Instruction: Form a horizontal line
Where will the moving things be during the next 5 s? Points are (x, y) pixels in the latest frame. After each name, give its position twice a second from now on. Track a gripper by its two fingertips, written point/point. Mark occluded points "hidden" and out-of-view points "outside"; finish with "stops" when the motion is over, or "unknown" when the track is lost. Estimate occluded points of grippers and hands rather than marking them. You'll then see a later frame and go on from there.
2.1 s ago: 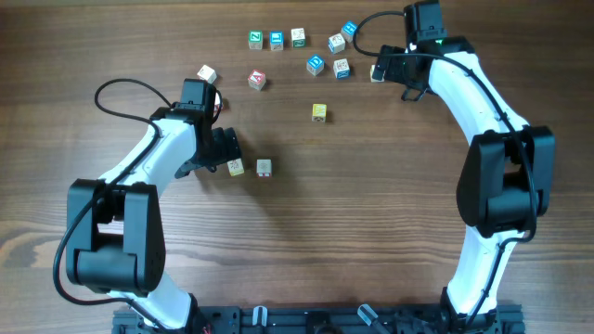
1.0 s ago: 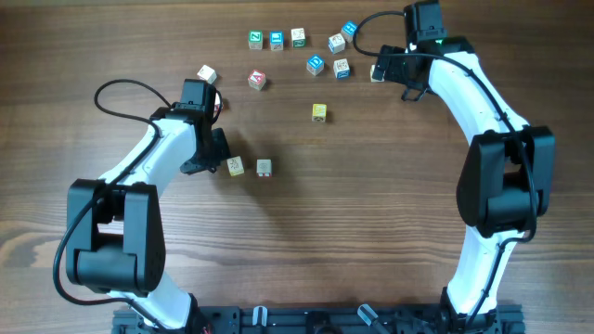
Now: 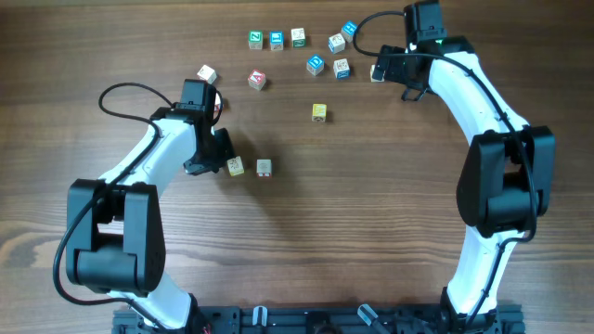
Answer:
white block with star picture: (236, 166) (240, 166) (244, 166) (250, 166) stops
robot's left gripper: (220, 162)/(220, 162) (231, 162)/(231, 162) (234, 162)/(234, 162) (240, 163)/(240, 163) (234, 135)/(234, 135) (239, 129)/(240, 129) (247, 139)/(247, 139) (248, 135)/(248, 135) (250, 140)/(250, 140) (252, 144)/(252, 144) (251, 147)/(251, 147)

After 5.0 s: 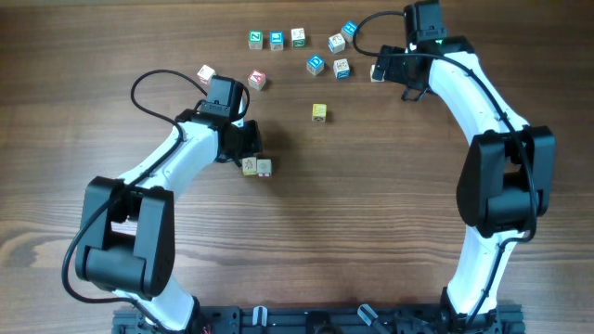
robot's left gripper: (251, 147)/(251, 147) (252, 150)/(252, 150) (253, 155)/(253, 155) (241, 148)/(241, 148) (242, 156)/(242, 156) (233, 160)/(233, 160) (240, 159)/(240, 159) (242, 165)/(242, 165) (196, 163)/(201, 161) (146, 184)/(181, 159) (146, 184)/(181, 159)

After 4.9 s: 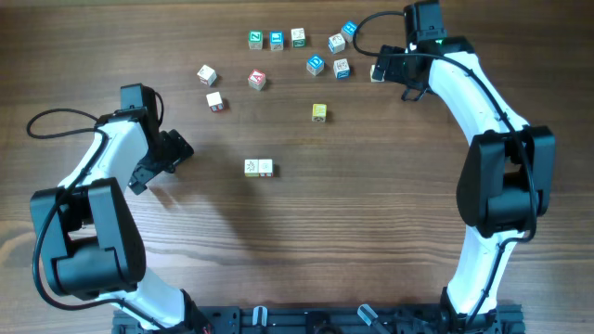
robot's right gripper: (383, 69)/(423, 79) (383, 69)/(423, 79) (383, 69)/(423, 79) (383, 69)/(423, 79) (383, 69)/(423, 79) (383, 69)/(423, 79) (383, 69)/(423, 79) (358, 74)/(362, 76) (320, 68)/(355, 71) (308, 98)/(342, 99) (309, 106)/(338, 107)

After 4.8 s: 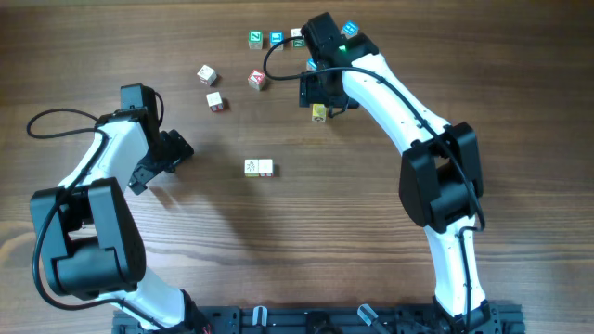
yellow block: (319, 113) (319, 113) (320, 114) (320, 114) (320, 114) (320, 114) (308, 136) (293, 161) (288, 168) stops
robot's right gripper: (308, 100)/(340, 101) (315, 108)/(332, 108) (313, 111)/(331, 111) (313, 111)/(331, 111) (314, 109)/(328, 110) (316, 110)/(326, 111) (320, 112)/(331, 113) (288, 163)/(299, 162) (284, 160)/(295, 160) (284, 165)/(299, 164) (280, 153)/(303, 153)

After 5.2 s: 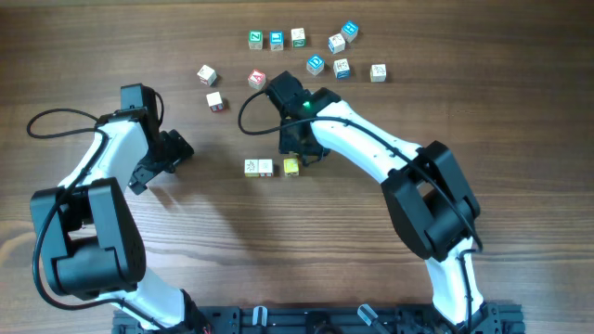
yellow block: (291, 167) (291, 167) (291, 167) (289, 167) (285, 168) (281, 168) stops
robot's right gripper: (290, 145)/(312, 147) (306, 144)/(318, 145) (314, 153)/(318, 153) (300, 166)/(304, 166) (294, 163)/(297, 164) (293, 163)/(296, 163) (290, 166)/(296, 166) (299, 148)/(301, 148) (300, 144)/(301, 144) (392, 100)/(424, 114) (399, 67)/(437, 82)

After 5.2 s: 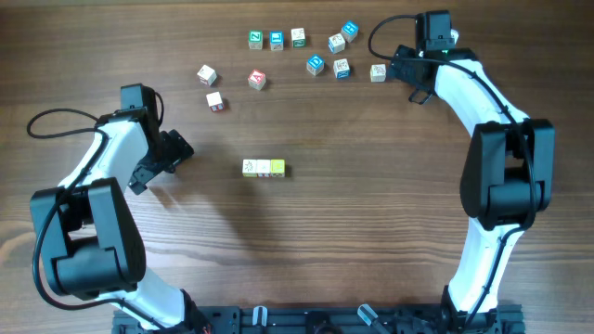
pale wooden block: (207, 75) (207, 75) (207, 75) (207, 75) (207, 75) (207, 75) (207, 75) (206, 77) (204, 82) (198, 84) (188, 84)
robot's left gripper: (146, 184)/(181, 159) (142, 183)/(178, 158) (176, 148)/(177, 148) (105, 17)/(105, 17) outside (206, 17)/(206, 17) (241, 43)/(251, 42) (179, 74)/(205, 60) (199, 81)/(209, 75) (199, 82)/(209, 78) (165, 79)/(175, 75)

